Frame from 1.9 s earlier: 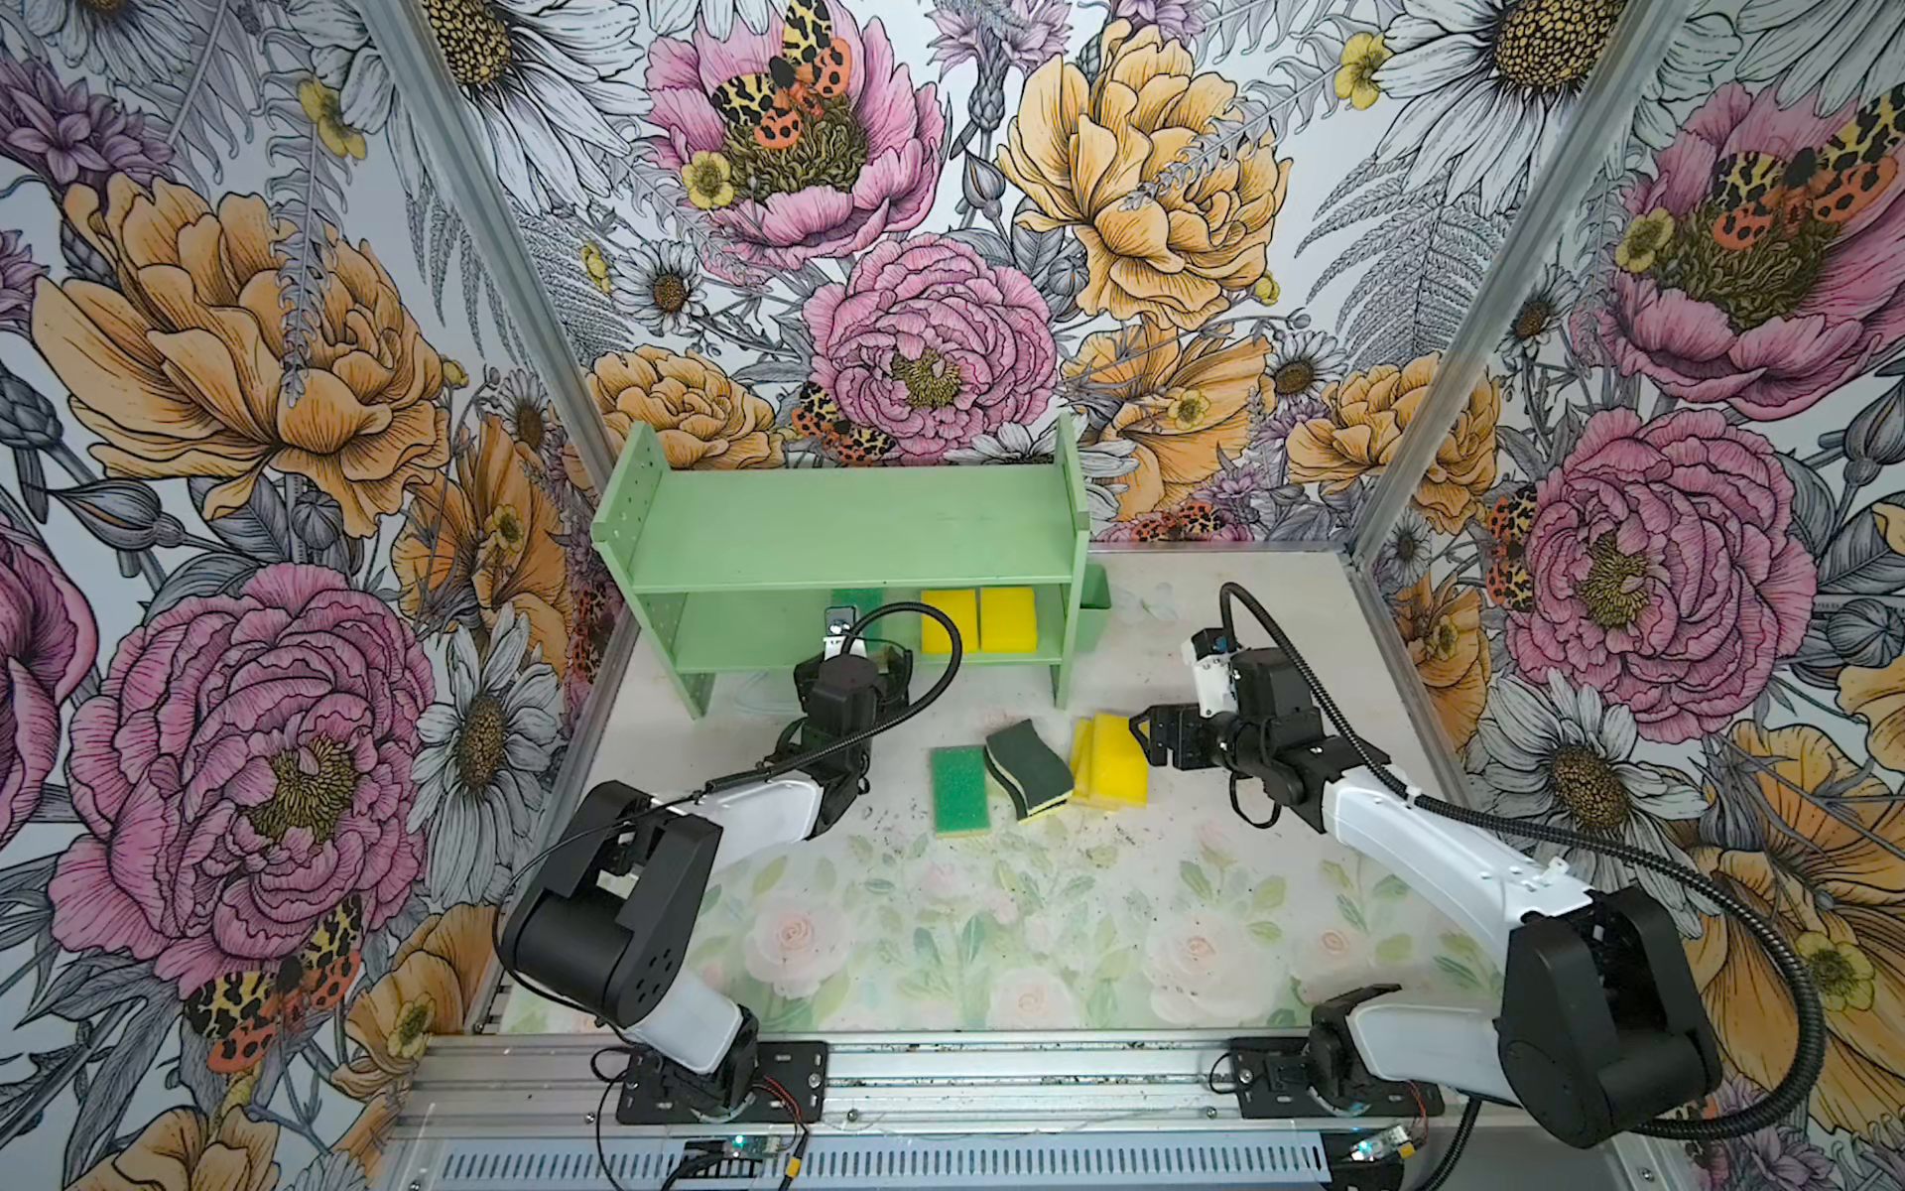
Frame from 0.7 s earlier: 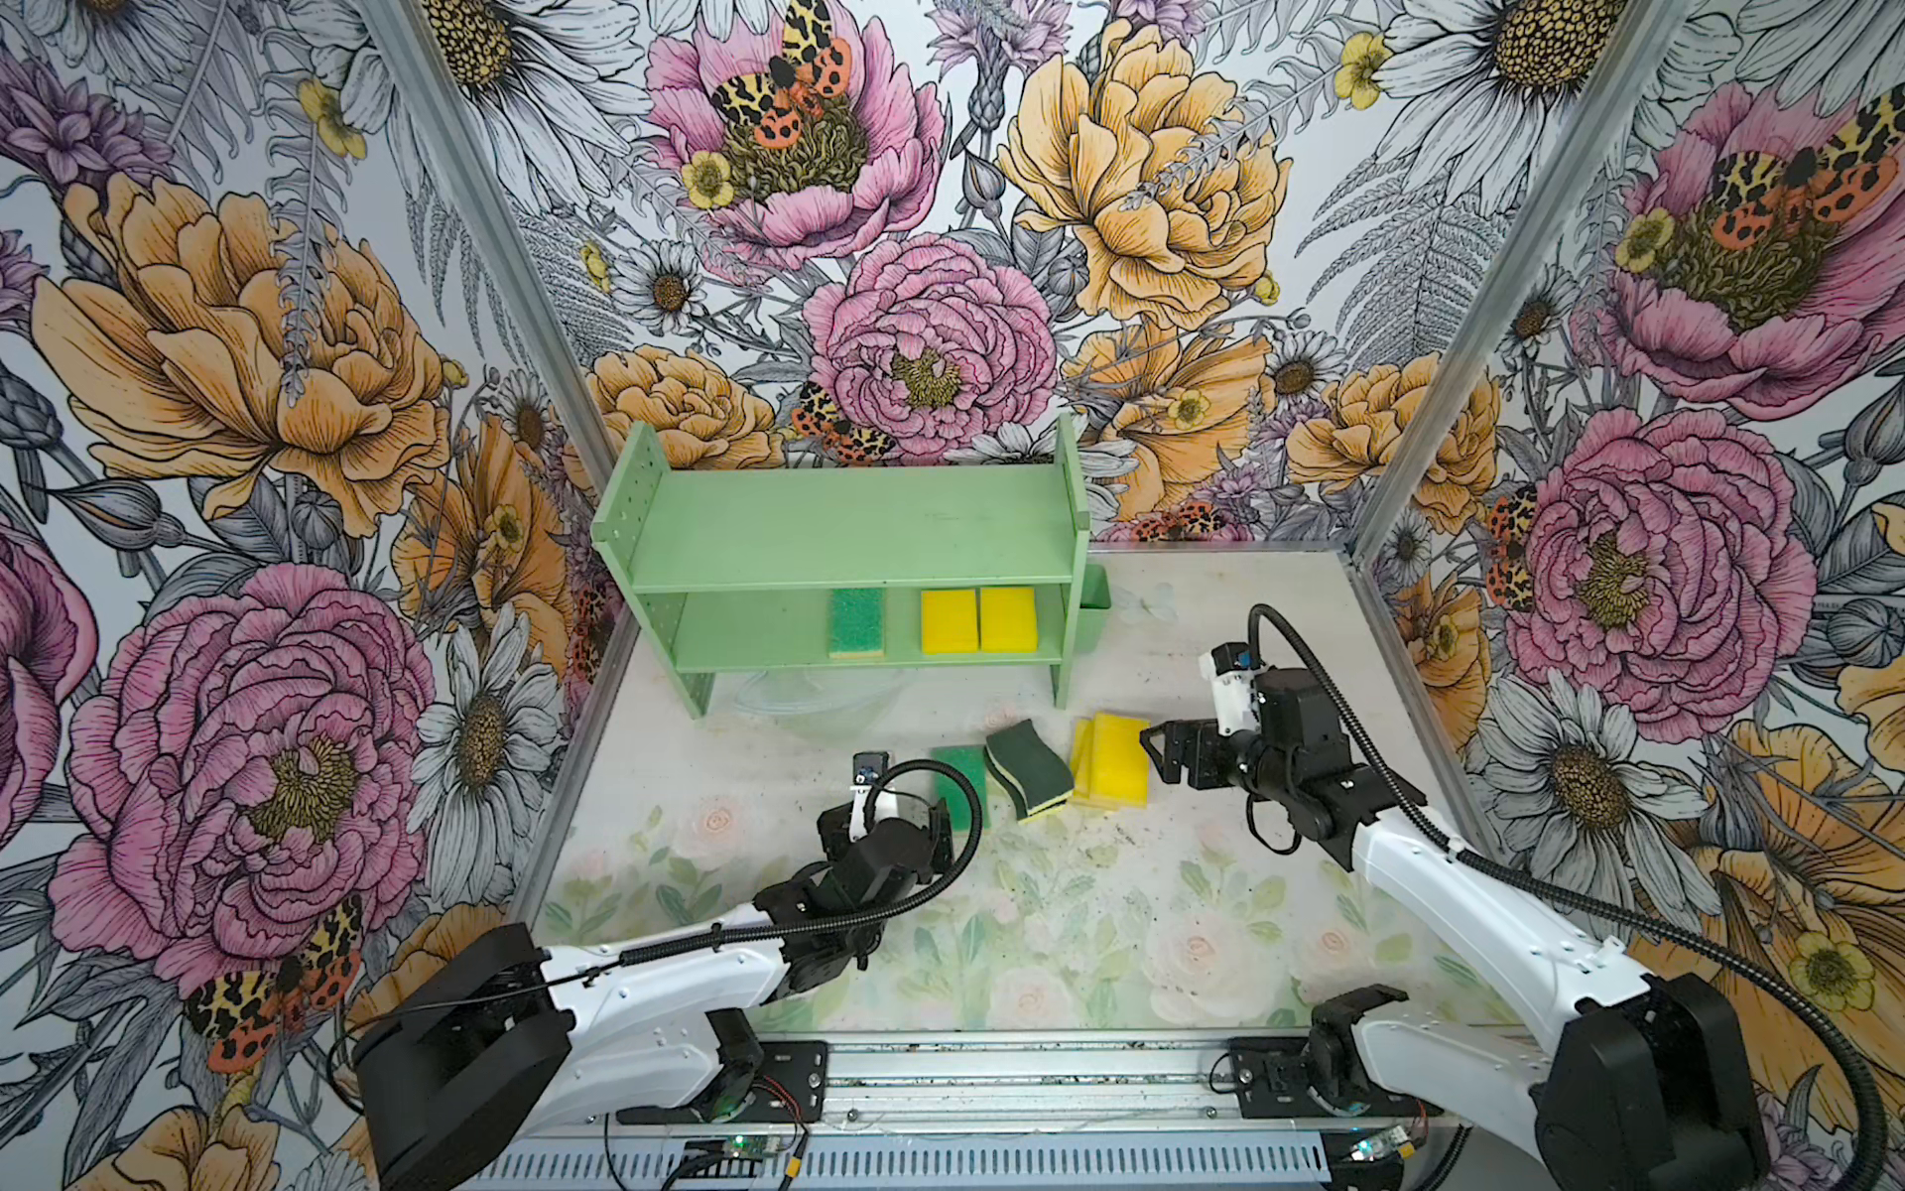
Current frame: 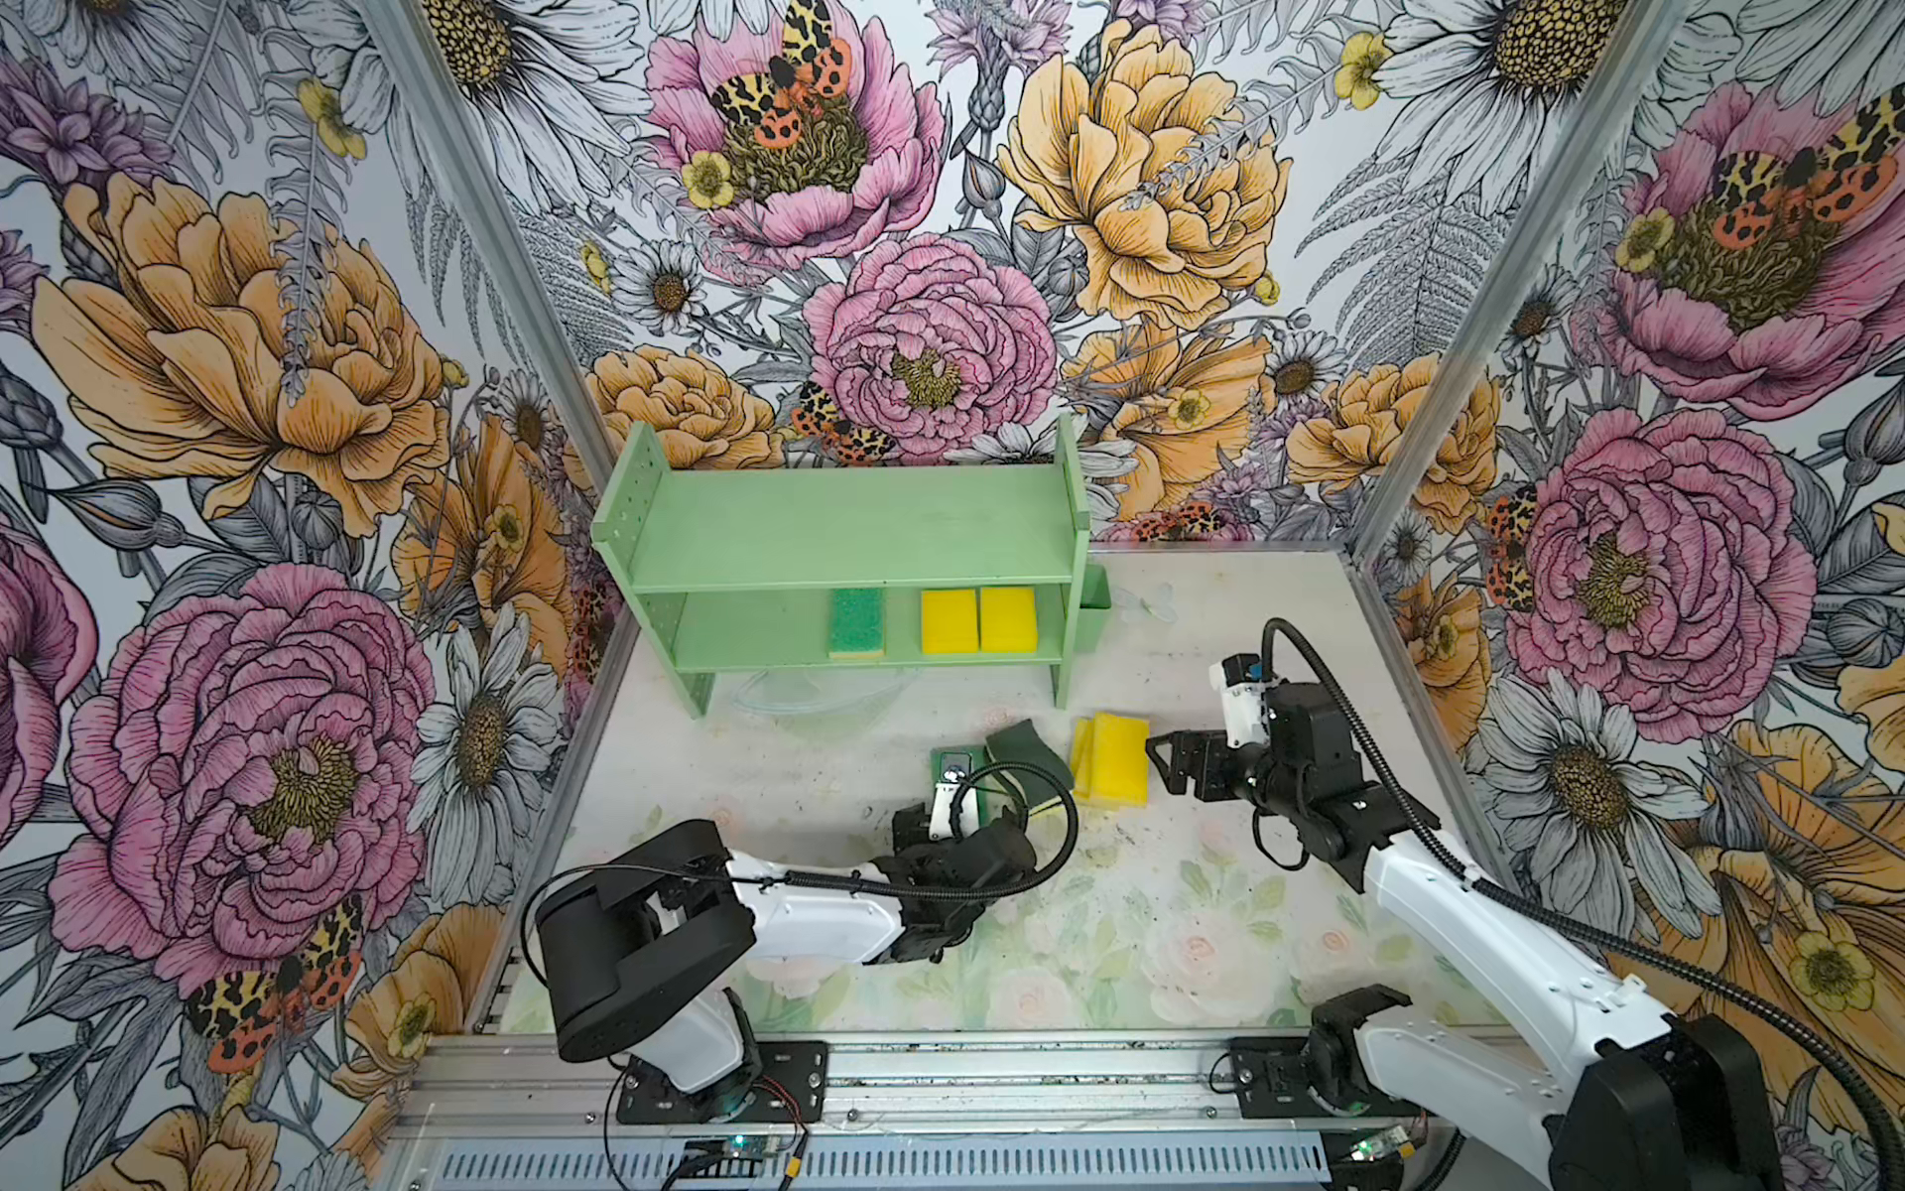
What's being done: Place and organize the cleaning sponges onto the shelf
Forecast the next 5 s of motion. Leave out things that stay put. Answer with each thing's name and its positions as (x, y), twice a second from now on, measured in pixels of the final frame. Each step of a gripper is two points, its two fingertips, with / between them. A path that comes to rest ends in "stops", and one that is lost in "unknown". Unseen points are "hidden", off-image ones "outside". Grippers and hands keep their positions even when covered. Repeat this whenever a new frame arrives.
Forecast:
bright green sponge: (958, 789) (958, 789) (958, 786) (958, 783) (907, 728) (866, 697) (816, 682) (792, 665) (781, 652) (772, 639) (777, 625)
robot's left gripper: (926, 807)/(1002, 811) (922, 817)/(997, 818) (924, 817)/(988, 817) (938, 811)/(977, 812) (902, 766)/(943, 765) (850, 736)/(892, 735) (791, 725)/(836, 722) (768, 706)/(810, 703) (767, 694)/(809, 692) (748, 684)/(790, 679) (758, 664)/(798, 660)

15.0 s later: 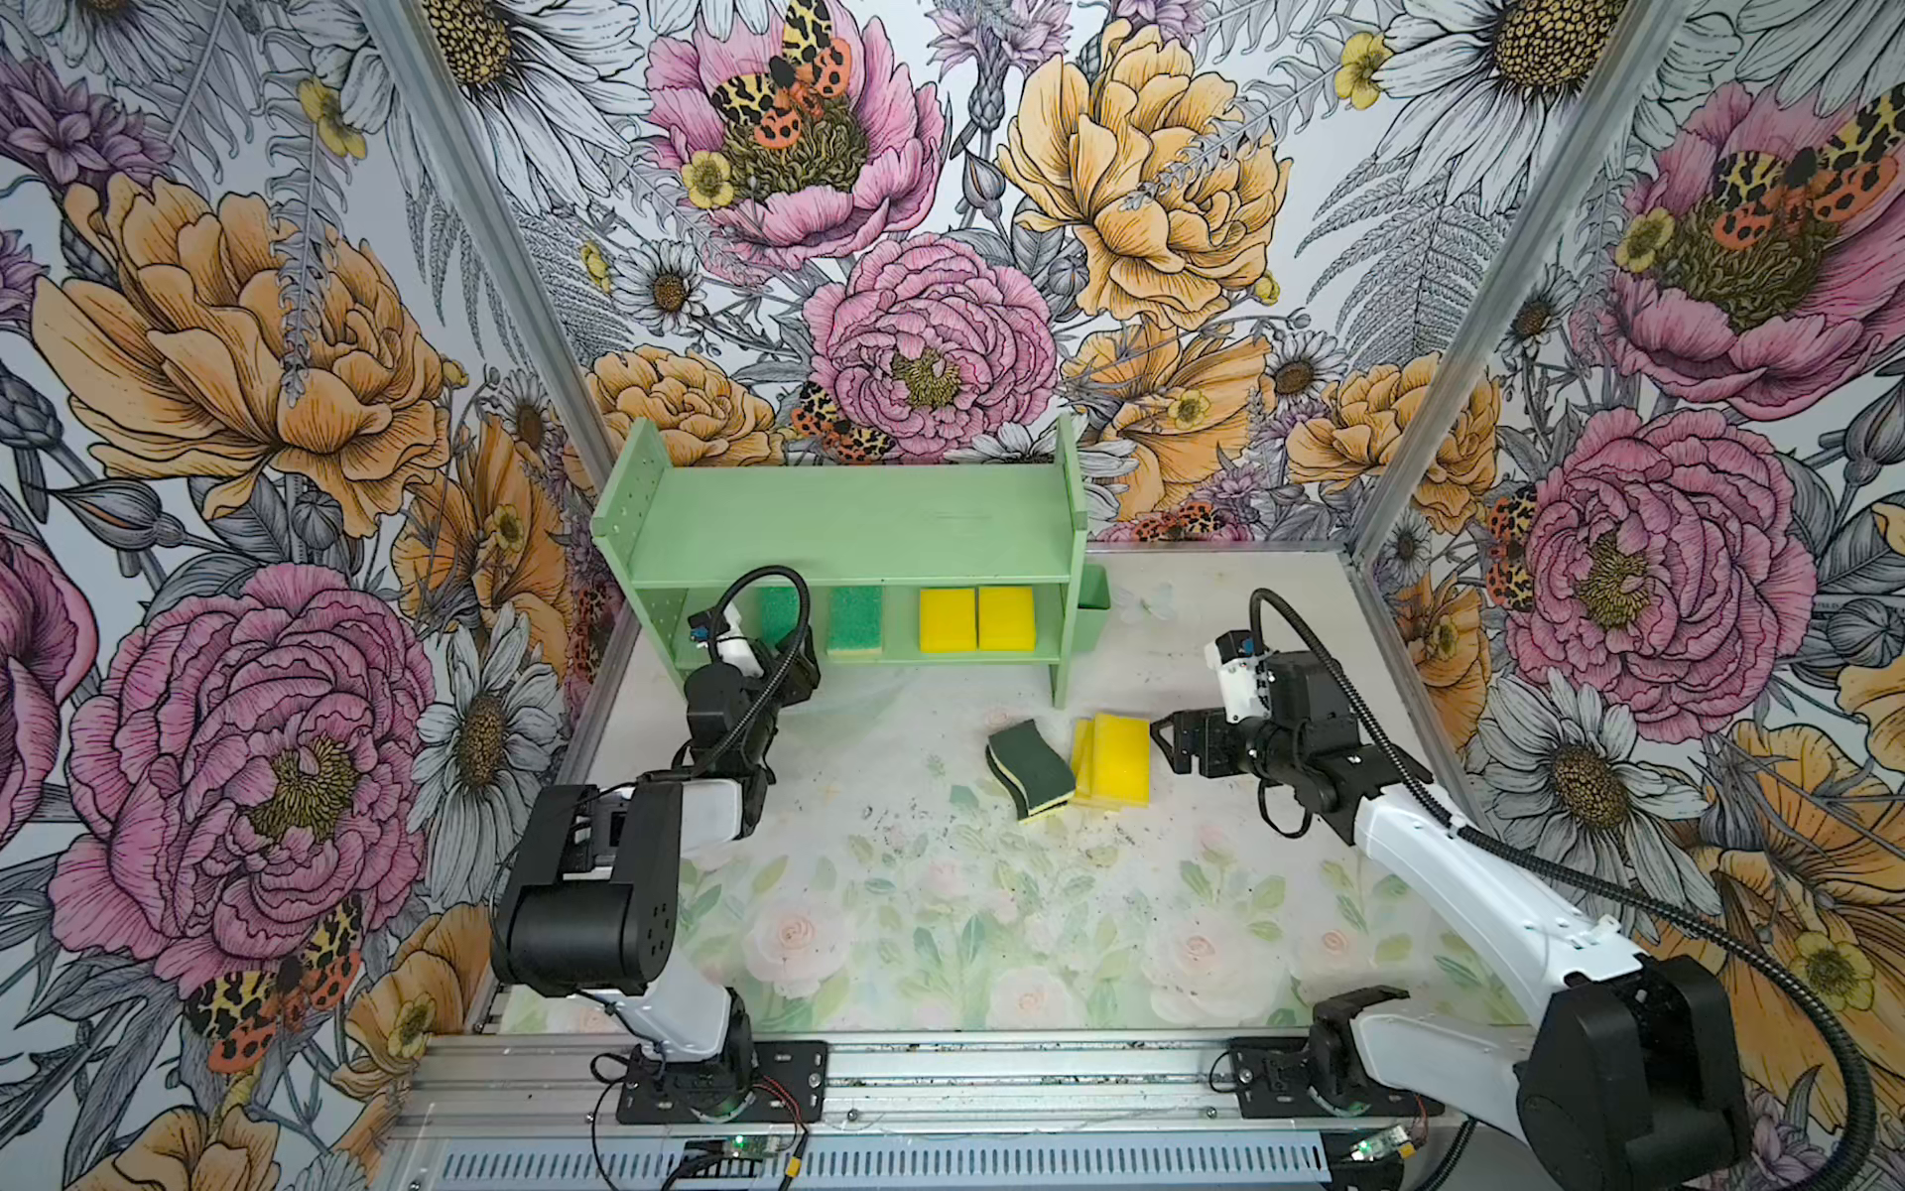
robot's left gripper: (770, 641)/(809, 628) (771, 642)/(812, 627) (773, 641)/(815, 626) (769, 645)/(813, 629) (758, 665)/(815, 643) (772, 683)/(836, 663) (824, 727)/(893, 714) (784, 772)/(853, 742) (760, 790)/(831, 754) (734, 794)/(802, 752) (736, 797)/(804, 755)
robot's right gripper: (1154, 729)/(1215, 723) (1154, 729)/(1215, 723) (1154, 730)/(1215, 723) (1153, 730)/(1214, 724) (1153, 731)/(1213, 724) (1141, 730)/(1200, 722) (1109, 749)/(1167, 737) (1062, 783)/(1121, 762) (1022, 792)/(1083, 766) (1012, 784)/(1073, 757) (983, 804)/(1037, 771)

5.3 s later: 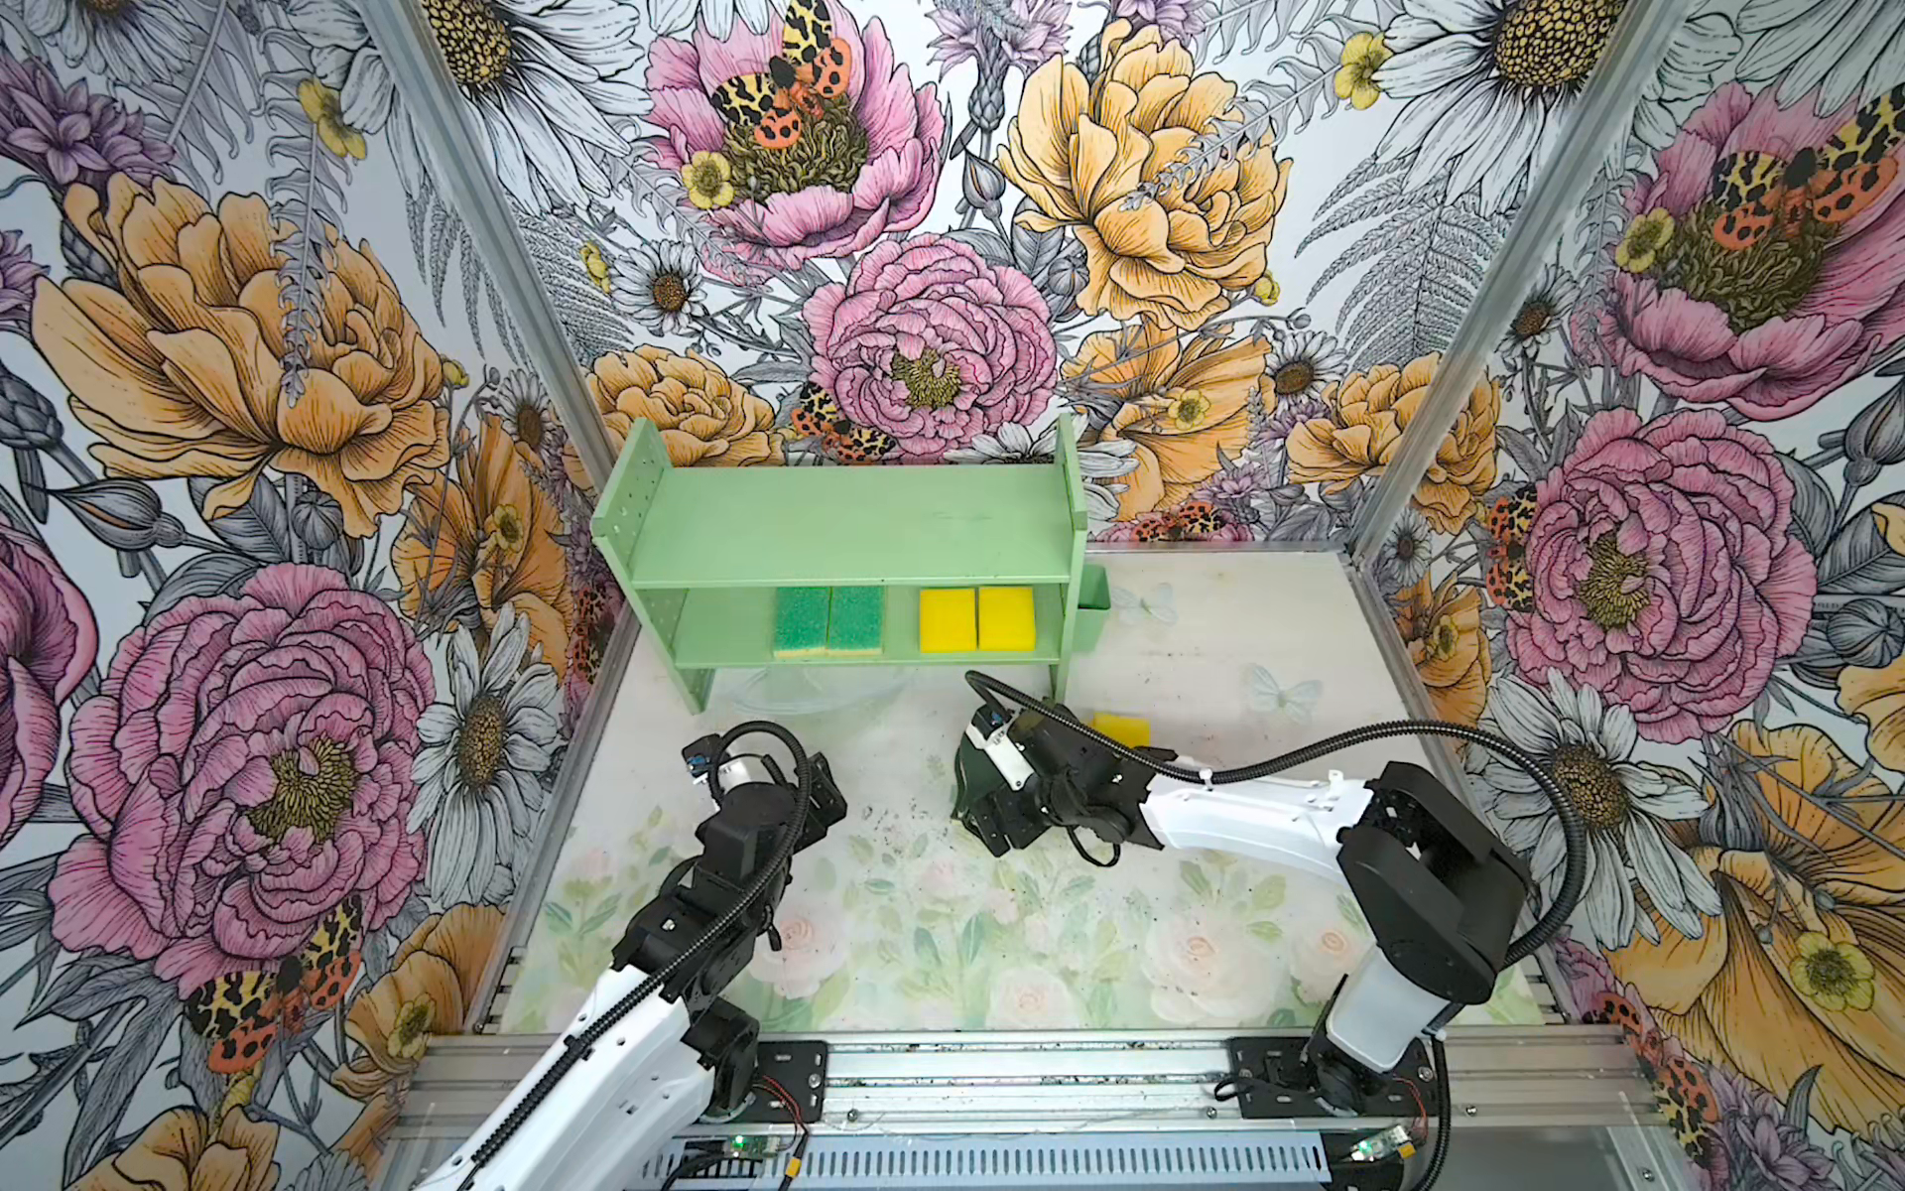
robot's left gripper: (754, 798)/(822, 760) (865, 789)/(940, 783) (959, 779)/(1036, 789) (960, 793)/(1036, 797) (952, 805)/(1022, 804) (953, 800)/(1017, 799) (957, 801)/(1018, 800) stops
robot's right gripper: (967, 819)/(1016, 783) (1000, 802)/(1051, 759) (1083, 761)/(1143, 737) (1107, 764)/(1167, 747) stops

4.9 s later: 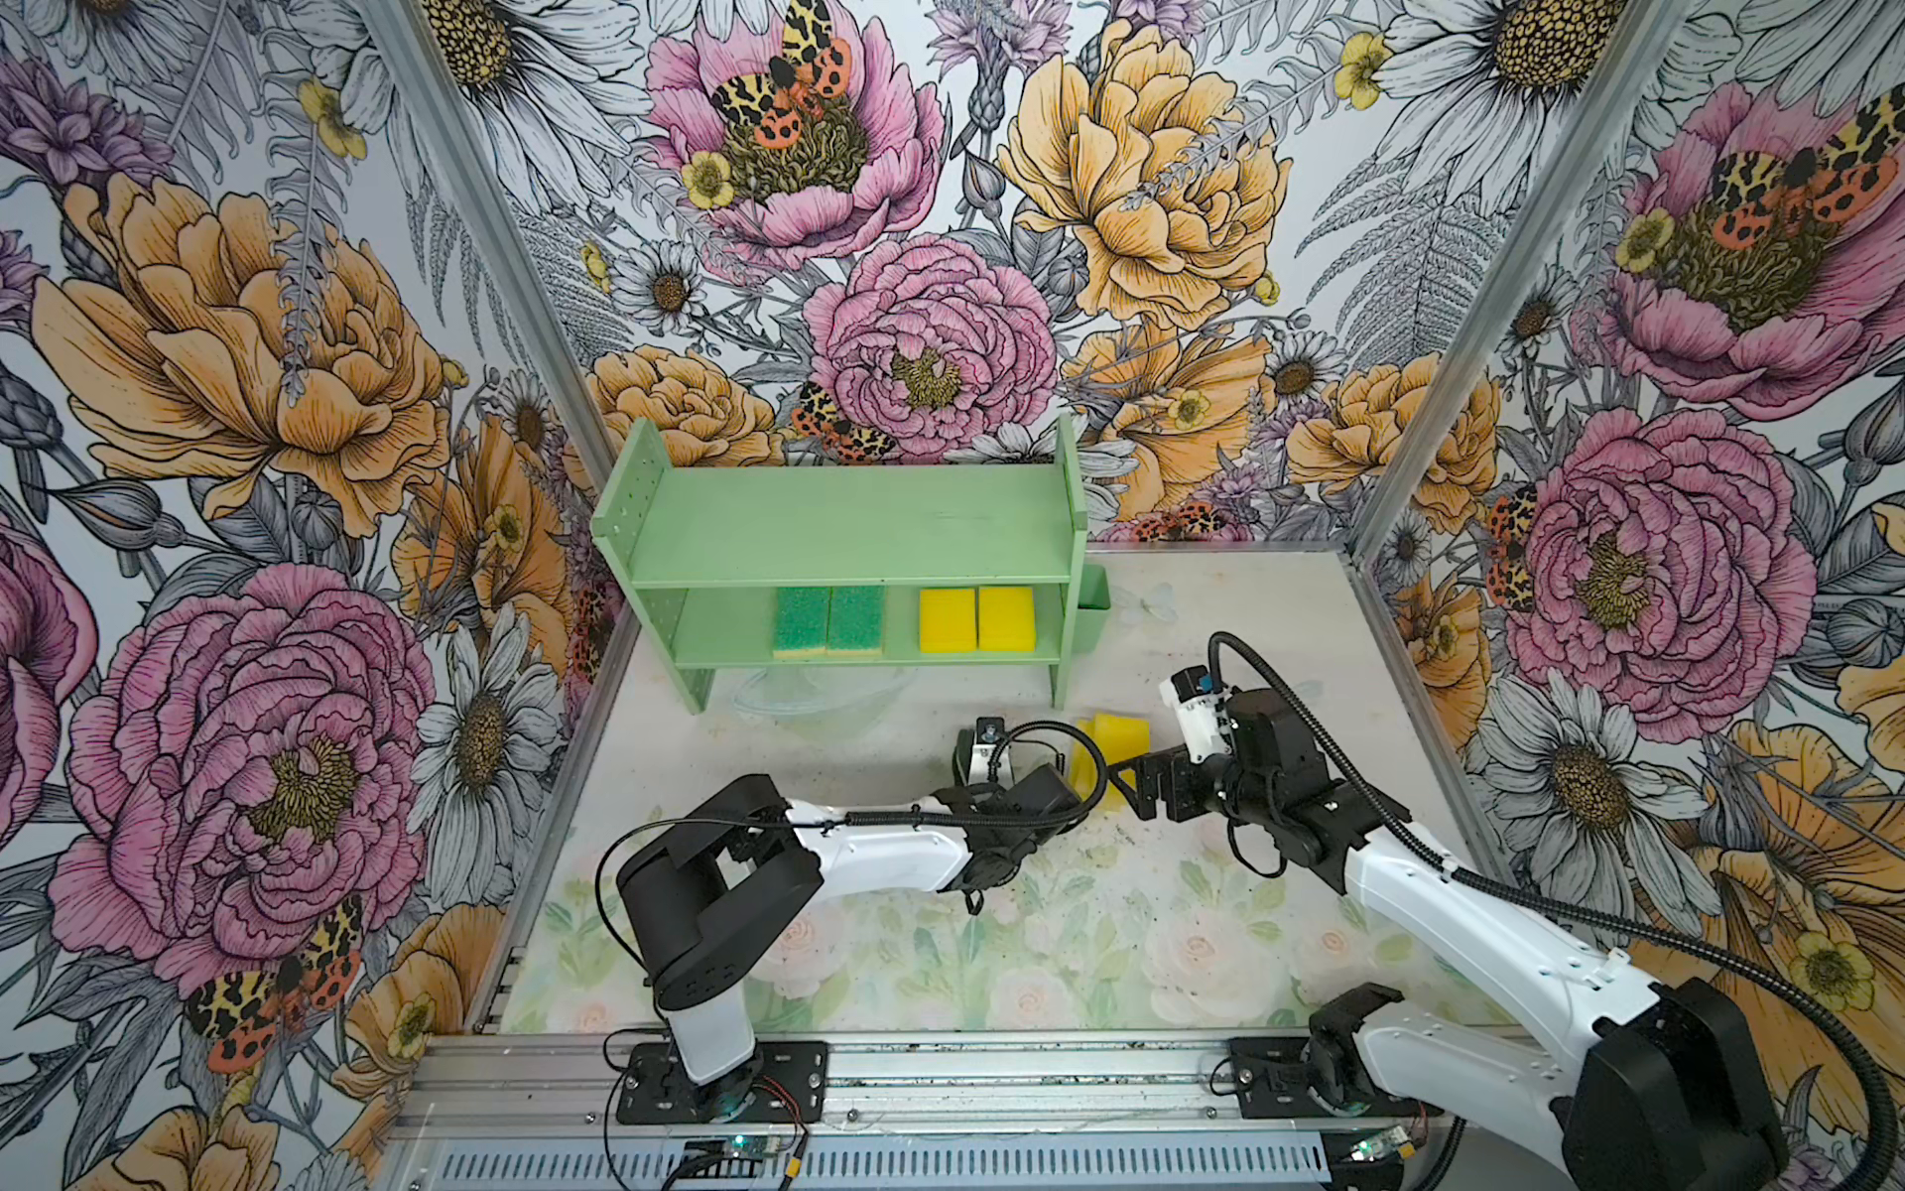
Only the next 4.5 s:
dark green wavy sponge: (985, 774) (988, 760) (991, 715) (991, 624) (991, 494) hidden (1003, 536) stops
robot's left gripper: (969, 800)/(1011, 800) (970, 791)/(1010, 790) (991, 753)/(1036, 757) (975, 664)/(1032, 669) (960, 531)/(1020, 534) (962, 507)/(1014, 510) (957, 532)/(1005, 534) (955, 532)/(1012, 532) (949, 532)/(1020, 530) (926, 630)/(1018, 640)

